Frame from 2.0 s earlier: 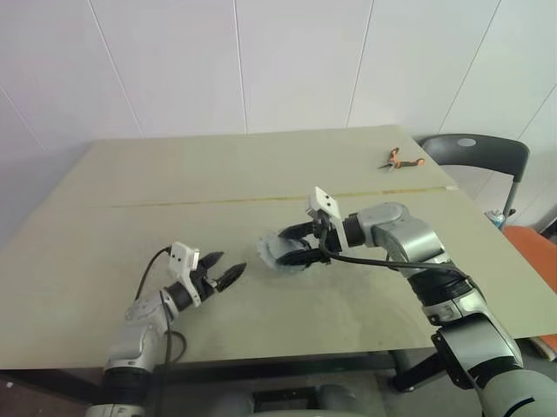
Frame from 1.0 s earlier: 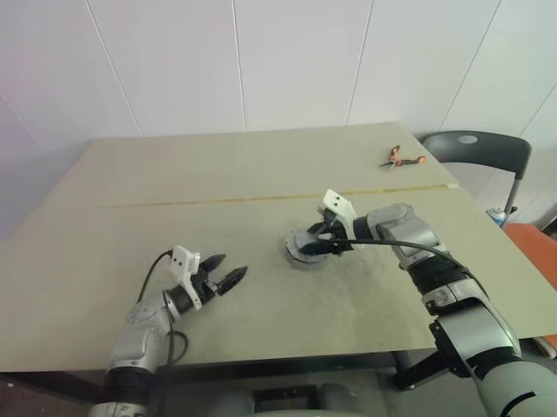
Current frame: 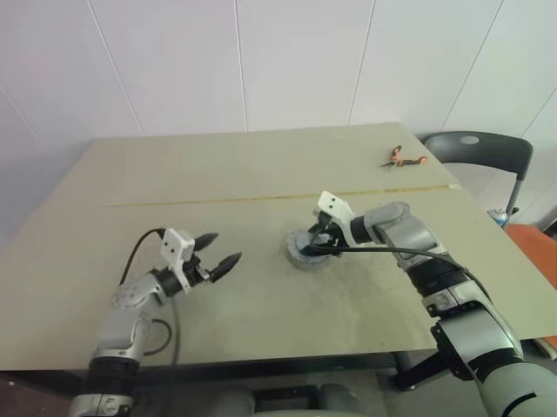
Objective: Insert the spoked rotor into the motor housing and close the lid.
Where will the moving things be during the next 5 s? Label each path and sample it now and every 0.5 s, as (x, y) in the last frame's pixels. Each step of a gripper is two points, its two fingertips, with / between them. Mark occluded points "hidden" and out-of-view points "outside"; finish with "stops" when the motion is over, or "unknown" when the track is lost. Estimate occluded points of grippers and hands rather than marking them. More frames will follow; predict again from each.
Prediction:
left gripper: (218, 234)/(242, 253) (224, 233)/(248, 253) (230, 232)/(253, 254) (234, 233)/(258, 255) (234, 235)/(258, 257) (234, 237)/(258, 259) (234, 240)/(257, 261) stops

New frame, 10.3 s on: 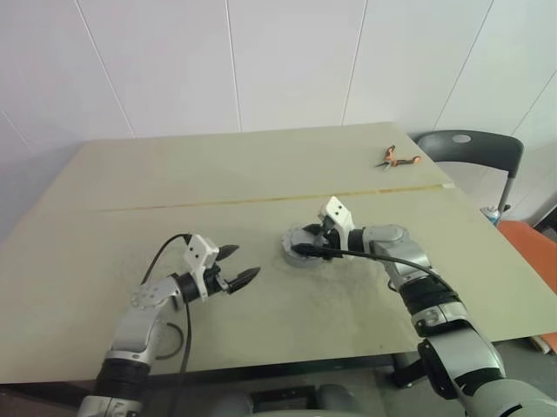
gray round lid: (304, 242) (304, 245) (303, 244) (303, 244) (302, 243) (301, 240) (300, 238) (299, 236) stops
gray motor housing: (304, 249) (304, 250) (303, 249) (302, 249) (301, 248) (300, 246) (300, 243) (299, 240) stops
right gripper: (302, 228)/(291, 248) (303, 230)/(293, 250) (302, 230)/(291, 250) (301, 229)/(291, 249) (301, 228)/(290, 247) (300, 226)/(288, 243) (299, 224)/(287, 240) (299, 222)/(286, 237) (300, 218)/(285, 233) stops

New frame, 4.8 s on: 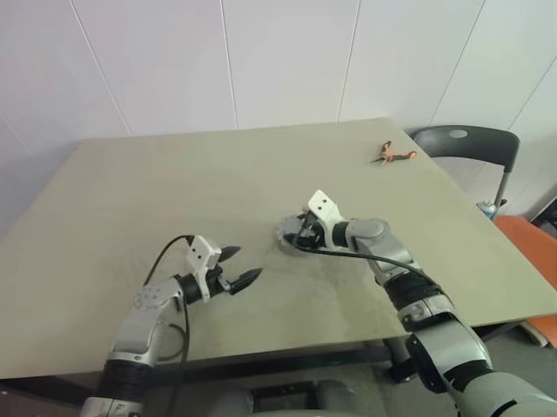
right gripper: (297, 216)/(283, 236) (301, 217)/(287, 237) (303, 221)/(290, 241) (304, 226)/(293, 245) (303, 220)/(289, 237) (302, 219)/(288, 235) (302, 218)/(287, 232) (301, 216)/(286, 232) (301, 212)/(285, 229) (299, 213)/(285, 234) (300, 214)/(286, 235)

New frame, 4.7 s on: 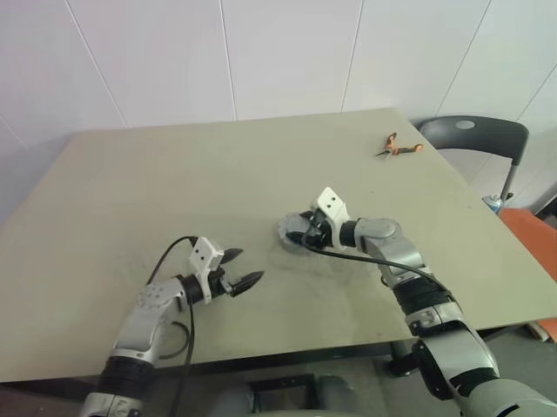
left gripper: (244, 249)/(265, 271) (244, 248)/(265, 270) (245, 247)/(266, 269) (250, 231)/(271, 255) (271, 224)/(283, 238) (292, 217)/(296, 221) (295, 224)/(298, 227) (294, 225)/(297, 228) (292, 228)/(294, 231) stops
right gripper: (298, 214)/(285, 235) (301, 215)/(287, 235) (303, 216)/(289, 235) (305, 217)/(290, 235) (304, 218)/(289, 235) (303, 218)/(288, 235) (305, 218)/(289, 236) (308, 218)/(289, 236) (312, 217)/(291, 235) (323, 215)/(302, 230) (326, 219)/(308, 226)

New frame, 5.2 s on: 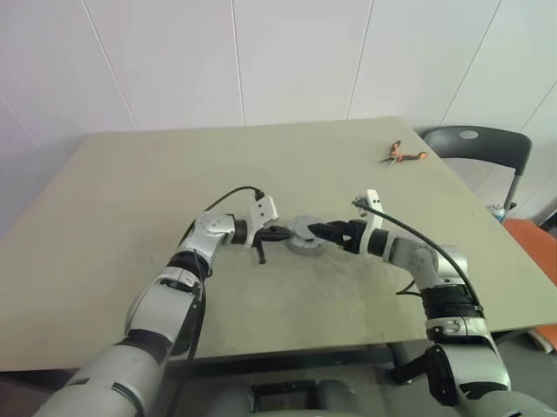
gray round lid: (307, 232) (305, 233) (303, 234) (298, 232) (293, 230) (281, 227) (263, 212) (243, 208) (234, 208) (234, 206) (238, 201)
gray motor housing: (306, 237) (304, 238) (302, 239) (297, 237) (293, 235) (281, 232) (263, 217) (244, 214) (235, 213) (235, 211) (239, 207)
left gripper: (291, 231)/(293, 234) (290, 230)/(293, 233) (289, 229)/(291, 233) (281, 229)/(284, 232) (276, 226)/(278, 228) (252, 186)/(254, 189) (207, 206)/(207, 213) (212, 199)/(211, 220) (224, 206)/(221, 228) (230, 201)/(229, 218) (231, 198)/(231, 213)
right gripper: (325, 223)/(307, 226) (312, 232)/(304, 236) (306, 235)/(301, 239) (306, 232)/(302, 236) (305, 231)/(303, 234) (295, 227)/(292, 230) (277, 210)/(275, 213) (259, 207)/(257, 210) (249, 207)/(248, 210) (249, 206)/(247, 208) (252, 202)/(250, 204)

